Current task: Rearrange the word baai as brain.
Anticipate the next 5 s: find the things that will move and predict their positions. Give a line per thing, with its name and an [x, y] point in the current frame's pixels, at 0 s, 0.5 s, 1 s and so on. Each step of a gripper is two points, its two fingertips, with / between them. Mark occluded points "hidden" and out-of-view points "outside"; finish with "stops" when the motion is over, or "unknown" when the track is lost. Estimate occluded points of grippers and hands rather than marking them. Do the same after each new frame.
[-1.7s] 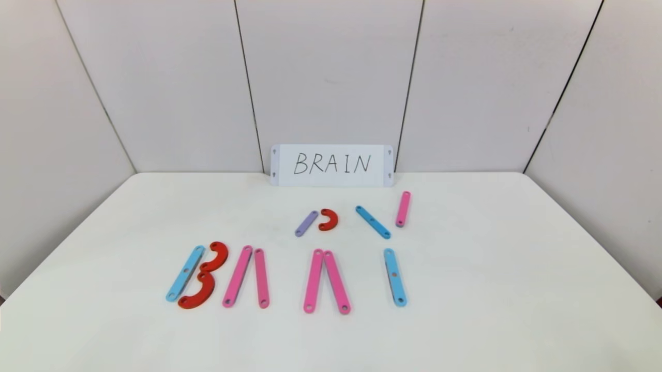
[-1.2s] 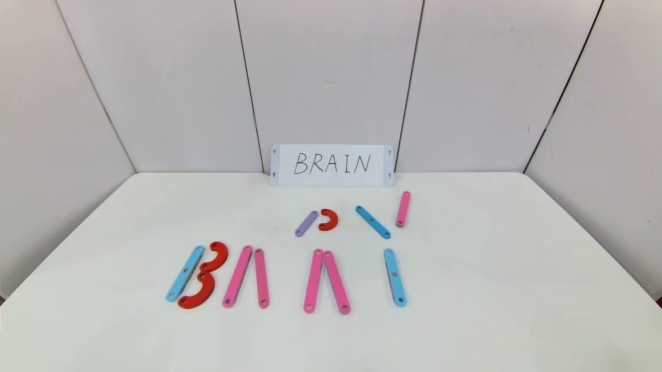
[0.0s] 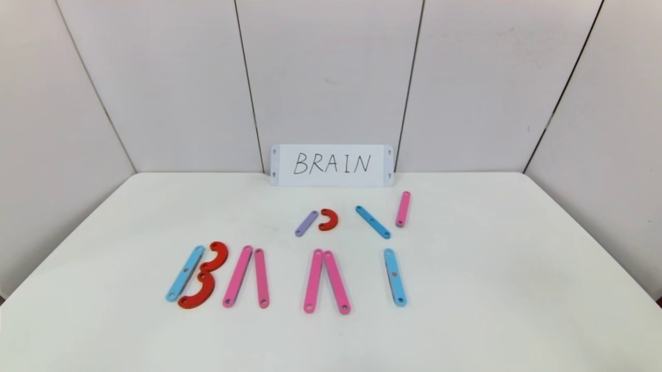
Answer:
robot's left gripper: outside outside/[23, 190] [85, 158]/[146, 166] [164, 200]/[210, 215] [190, 248]/[230, 269] [206, 260]/[244, 283] [211, 266]/[249, 290] [213, 267]/[251, 290] [217, 267]/[253, 289] [228, 275]/[242, 283] [233, 277]/[238, 280]
robot's right gripper: outside outside [576, 143]/[629, 141] [496, 174]/[539, 171] [485, 184]/[526, 179] [483, 187]/[524, 182] stops

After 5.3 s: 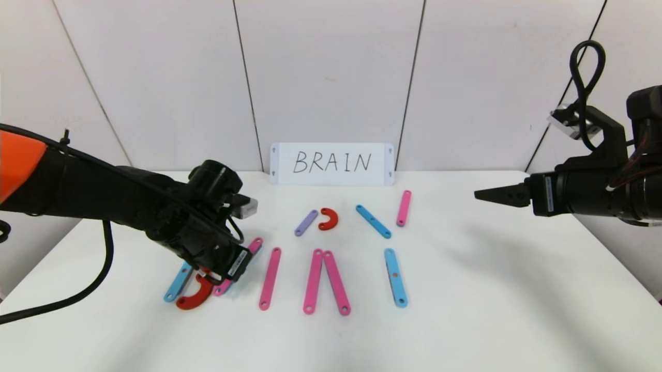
long pink bar: [238, 267] [238, 218] [228, 198] [227, 207] [227, 210] [227, 212] [227, 212] hidden hidden hidden hidden
robot's left gripper: [234, 267]/[240, 270] [231, 213]/[237, 214] [223, 202]/[229, 202] [224, 209]/[229, 209] [223, 211]/[230, 211] [211, 210]/[241, 209] [217, 210]/[259, 213] [239, 237]/[284, 247] [245, 255]/[290, 267] [244, 260]/[288, 272] [257, 266]/[275, 271]

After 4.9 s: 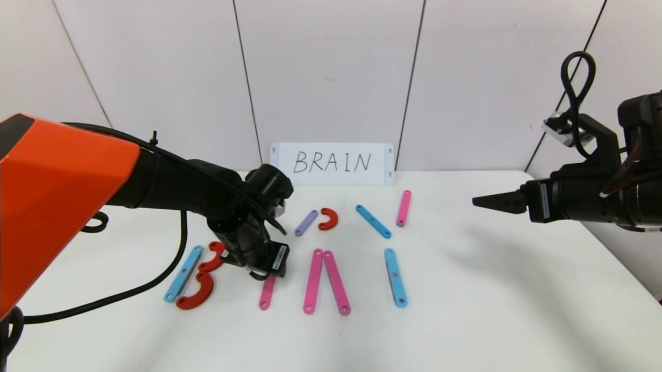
long pink bar: [270, 278] [266, 275] [277, 250] [308, 218] [338, 211] [342, 214] [346, 217] [349, 219] stops
robot's left gripper: [254, 265]/[278, 272] [264, 267]/[270, 269] [276, 237]/[282, 238] [310, 206]/[316, 206] [342, 200]/[348, 200] [348, 207]/[353, 207] [346, 210]/[351, 210] [336, 210]/[362, 210] [327, 199]/[365, 198] [301, 189]/[340, 188] [259, 204]/[301, 207]

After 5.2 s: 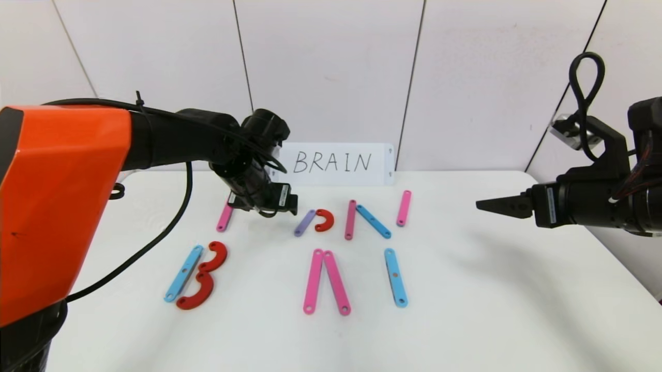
long pink bar: [227, 212] [227, 212] [227, 212] [227, 212] [226, 212] [223, 211] [224, 209] [233, 215] [236, 243] [241, 265] [245, 273]
robot's left gripper: [247, 207]/[290, 211] [226, 200]/[268, 204] [200, 199]/[241, 200] [199, 208]/[238, 206] [207, 210]/[238, 209] [221, 212]/[227, 212] [221, 206]/[227, 206] [230, 213]/[238, 212] [233, 244]/[241, 244] [242, 263]/[249, 263] [243, 269]/[250, 269]

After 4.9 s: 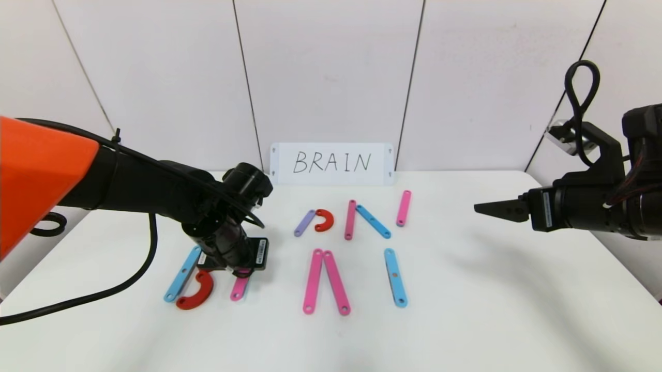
robot's left gripper: [242, 267]/[249, 267] [240, 272]/[256, 272] [227, 270]/[273, 272] [241, 245]/[288, 248] [258, 214]/[302, 217] [284, 215]/[326, 219] [299, 218]/[340, 225] [300, 215]/[340, 221] [301, 216]/[341, 223] [306, 212]/[346, 216] [307, 215]/[347, 219]

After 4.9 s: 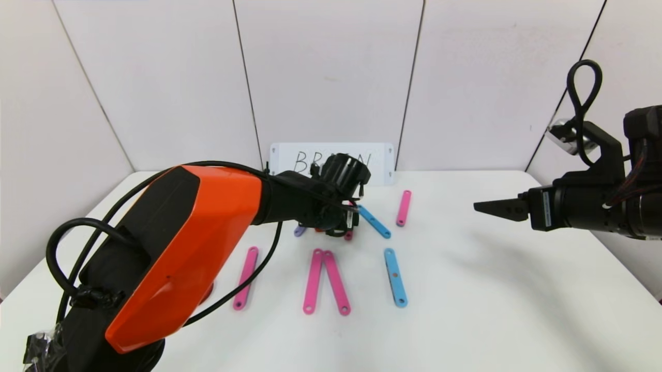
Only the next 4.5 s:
robot's left gripper: [307, 214]/[347, 218] [307, 213]/[347, 217] [305, 211]/[344, 215] [304, 215]/[343, 218] [308, 216]/[347, 220] [311, 217]/[351, 222] [315, 218]/[355, 223] [316, 221]/[354, 225] [332, 224]/[336, 224] [331, 222]/[335, 223]

